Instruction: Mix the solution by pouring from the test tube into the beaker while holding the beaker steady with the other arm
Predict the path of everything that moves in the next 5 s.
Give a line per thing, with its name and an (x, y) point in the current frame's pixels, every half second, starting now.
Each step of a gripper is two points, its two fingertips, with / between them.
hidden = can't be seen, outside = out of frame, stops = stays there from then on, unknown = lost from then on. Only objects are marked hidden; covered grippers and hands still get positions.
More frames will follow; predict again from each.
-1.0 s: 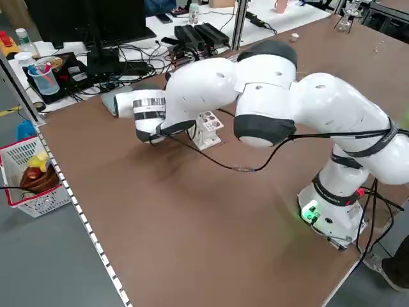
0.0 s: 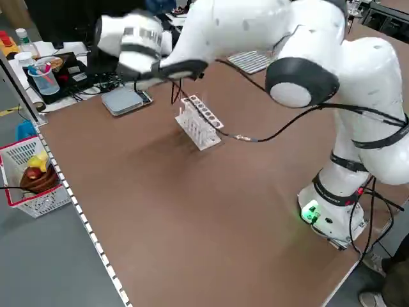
robot's left gripper: (202, 75)/(190, 62) (216, 40)/(198, 34) (237, 15)/(213, 15) (242, 5)/(218, 9) (233, 9)/(211, 13) (242, 2)/(220, 7) (235, 1)/(213, 4) (238, 1)/(216, 2) (244, 1)/(223, 2) stops

